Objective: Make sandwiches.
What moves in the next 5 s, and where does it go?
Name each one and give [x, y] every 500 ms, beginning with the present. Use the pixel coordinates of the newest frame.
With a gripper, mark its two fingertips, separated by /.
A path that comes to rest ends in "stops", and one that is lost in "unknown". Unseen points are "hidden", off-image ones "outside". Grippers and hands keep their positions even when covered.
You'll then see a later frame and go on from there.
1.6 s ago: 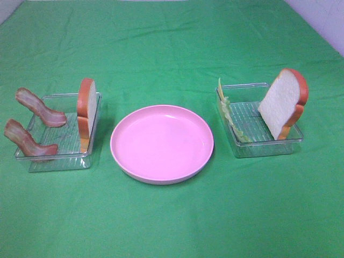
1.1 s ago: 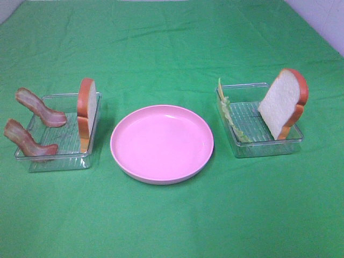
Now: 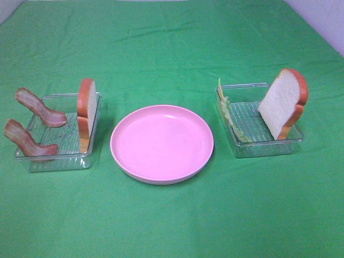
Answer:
white bread slice: [87, 115] [87, 115] [87, 115] [87, 115] [87, 115] [87, 115] [86, 115] [86, 116] [82, 117] [67, 83] [94, 84]
left gripper: outside outside outside outside outside [16, 85]/[61, 84] [44, 95]/[78, 96] [70, 105]/[94, 107] [71, 101]/[87, 104] [50, 64]/[67, 68] [71, 72]/[87, 69]

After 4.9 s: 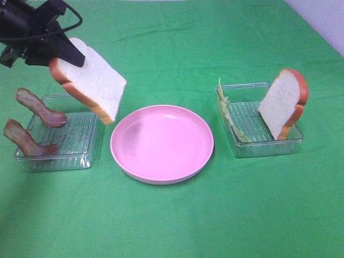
white bread slice: [89, 81] [125, 105] [162, 129] [168, 138] [163, 140] [158, 142] stops
left gripper: [66, 69]/[82, 66] [104, 94]/[119, 91] [142, 120]/[156, 115] [146, 120]/[165, 118] [137, 111]/[164, 112] [128, 102]/[162, 105] [78, 86]/[117, 89] [17, 67]/[62, 70] [3, 86]/[32, 87] [1, 113]/[8, 113] outside

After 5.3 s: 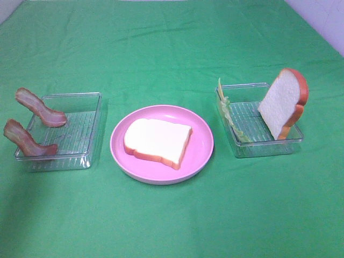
green lettuce leaf: [232, 120] [232, 120] [232, 120] [232, 120] [232, 120] [232, 120] [232, 120] [232, 120] [233, 119] [237, 117] [246, 92]
right gripper: outside outside outside outside outside outside [280, 80]/[317, 76] [236, 100]/[272, 98] [224, 112]/[251, 111] [233, 113]/[245, 112] [247, 90]/[250, 90]

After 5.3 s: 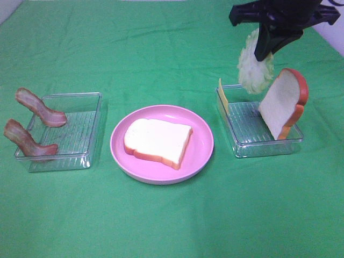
green lettuce leaf: [256, 62] [180, 57] [144, 107] [139, 132] [150, 136] [155, 137] stops
right gripper: [258, 60]/[261, 61] [182, 53]/[185, 58] [143, 105]/[146, 110] [144, 131]/[150, 132] [159, 134]/[174, 132] [158, 132]/[190, 130] [174, 106]/[210, 102] [256, 89]/[297, 76] [338, 155]/[343, 159] outside outside

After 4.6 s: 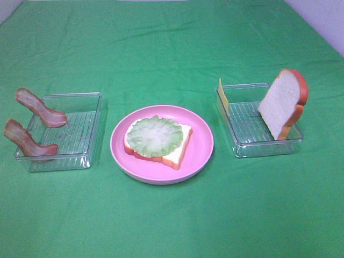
bacon strip: [28, 142] [28, 142] [28, 142] [28, 142] [28, 142] [28, 142] [28, 142] [32, 140] [58, 112] [118, 86] [167, 100]
left gripper: outside outside outside outside outside [1, 138]/[32, 135] [9, 137]/[28, 136] [22, 133]/[27, 133] [50, 104]/[55, 103] [113, 81]/[118, 78] [162, 100]/[166, 96]

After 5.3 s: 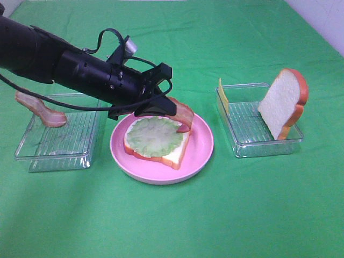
bacon strip: [178, 112] [164, 119] [155, 124] [153, 129] [153, 131] stops
bacon strip: [40, 110] [40, 110] [40, 110] [40, 110] [40, 110] [40, 110] [40, 110] [40, 110] [41, 109] [44, 108] [48, 106]
left gripper: [173, 116]/[176, 112] [150, 124]/[154, 121] [138, 126]/[142, 123] [131, 132]/[145, 126] [120, 120]/[146, 109] [55, 91]/[93, 88] [2, 74]/[41, 76] [1, 89]/[25, 89] [8, 98]/[35, 98] [28, 95]/[37, 96] [41, 94]/[46, 93]

